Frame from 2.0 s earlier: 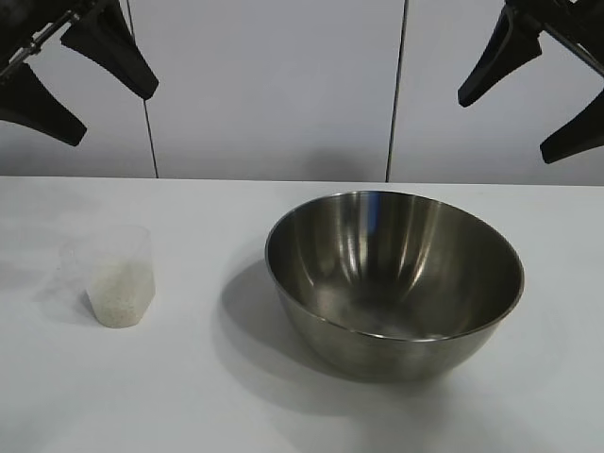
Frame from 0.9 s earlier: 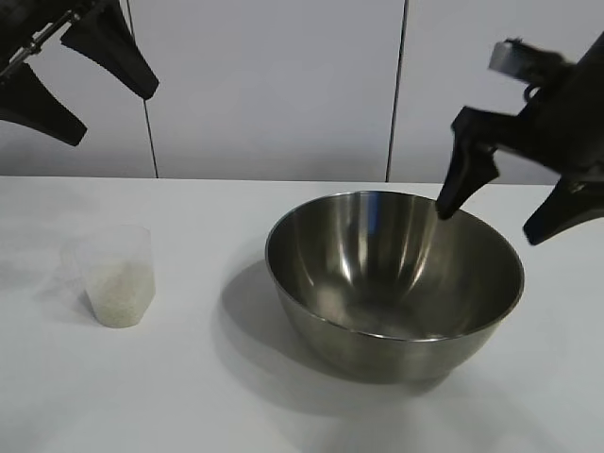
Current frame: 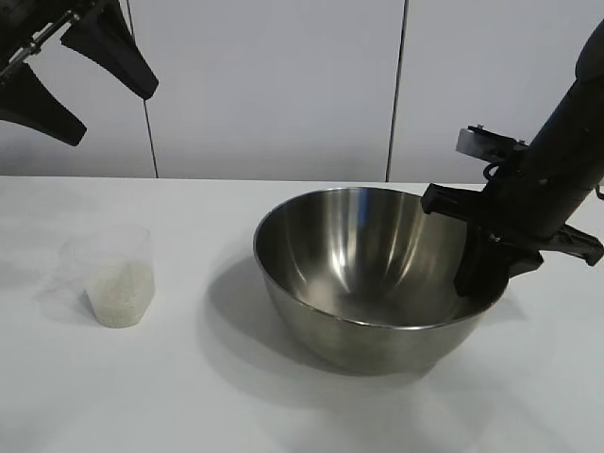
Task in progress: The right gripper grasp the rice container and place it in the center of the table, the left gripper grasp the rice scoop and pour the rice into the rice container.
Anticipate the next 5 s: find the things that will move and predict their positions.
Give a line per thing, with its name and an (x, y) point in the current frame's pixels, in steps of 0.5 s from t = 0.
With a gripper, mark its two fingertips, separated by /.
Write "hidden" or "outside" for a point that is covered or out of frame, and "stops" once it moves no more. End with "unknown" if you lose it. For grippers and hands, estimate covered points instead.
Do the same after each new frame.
stainless steel bowl: (380, 278) (338, 286) (295, 294) stops
right gripper: (462, 291)/(479, 293) (421, 293)/(439, 295) (380, 294)/(398, 296) (342, 131)/(427, 152) (563, 61)/(602, 85) outside outside outside outside outside outside

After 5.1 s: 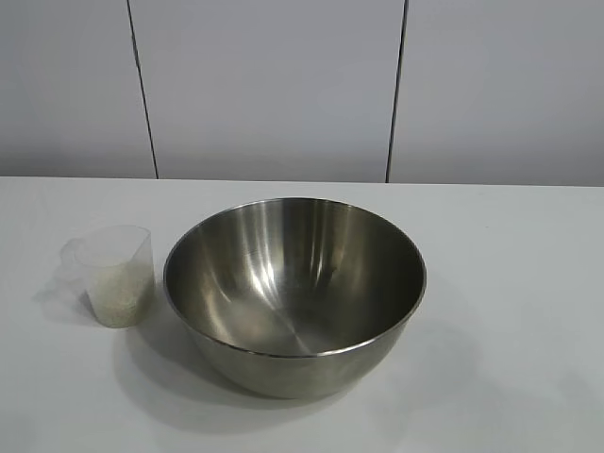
clear plastic rice scoop: (114, 274) (114, 274) (114, 274) (114, 273) (115, 272) (122, 271) (126, 261) (123, 226) (120, 191) (168, 156) (265, 130)
left gripper: outside (40, 235)/(38, 248) (56, 310)/(40, 313) (69, 299)/(25, 293) (72, 271)/(26, 265) (87, 257)/(60, 256) (98, 238)/(85, 240) (94, 202)/(82, 204) (89, 166)/(78, 169) (153, 117)/(143, 124) (280, 68)/(271, 80)

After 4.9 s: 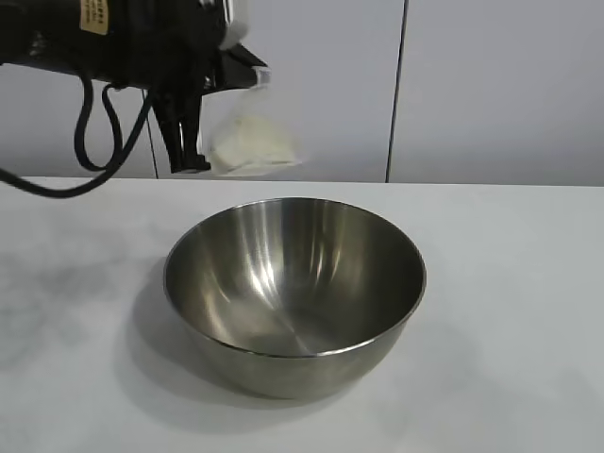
clear plastic rice scoop: (256, 129) (293, 132) (304, 144) (292, 170) (291, 174) (276, 175) (202, 172) (128, 168) (87, 194) (97, 262) (99, 293)
left gripper: (267, 69)/(258, 80) (322, 67)/(313, 79) (347, 83)/(336, 95) (347, 124)/(333, 133) (347, 131)/(333, 140) (326, 133)/(311, 141) (217, 135)/(203, 141) (108, 137)/(94, 141) (48, 165)/(34, 169) (63, 233)/(49, 238) (71, 262)/(57, 266)

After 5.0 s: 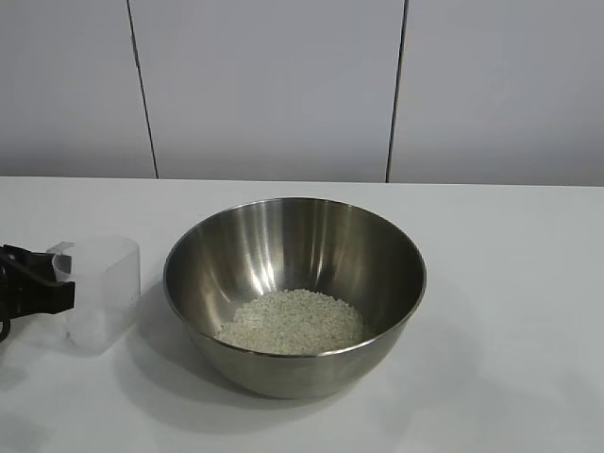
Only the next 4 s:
clear plastic rice scoop: (99, 293) (110, 301) stops
left gripper: (71, 262)/(57, 266) (79, 279)/(40, 278) (47, 325)/(40, 336) (64, 267)/(61, 281) outside outside outside outside outside

